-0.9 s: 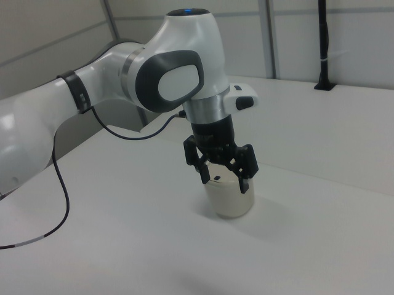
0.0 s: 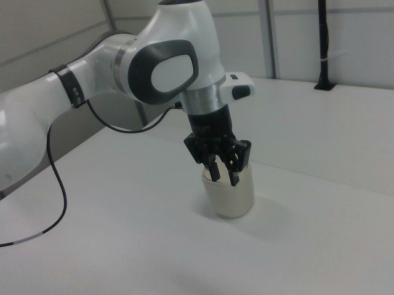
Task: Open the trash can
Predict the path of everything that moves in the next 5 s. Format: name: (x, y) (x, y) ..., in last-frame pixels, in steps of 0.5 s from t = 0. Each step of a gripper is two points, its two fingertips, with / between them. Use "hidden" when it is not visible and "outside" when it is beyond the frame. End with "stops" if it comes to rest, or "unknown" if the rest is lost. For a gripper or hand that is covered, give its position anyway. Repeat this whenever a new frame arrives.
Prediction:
cream trash can lid: (226, 168) (226, 168) (226, 168) (226, 168) (226, 168) (226, 168) (228, 163) (230, 154) (233, 147) stops
gripper: (237, 183)/(218, 179) (215, 178)/(215, 178) (210, 163)/(210, 163) (219, 154)/(219, 154) (215, 164)/(215, 164) (222, 174)/(222, 174) (224, 173)/(223, 173) (219, 164)/(215, 164) (231, 171)/(208, 167) (239, 173)/(204, 168) (240, 179)/(206, 174)

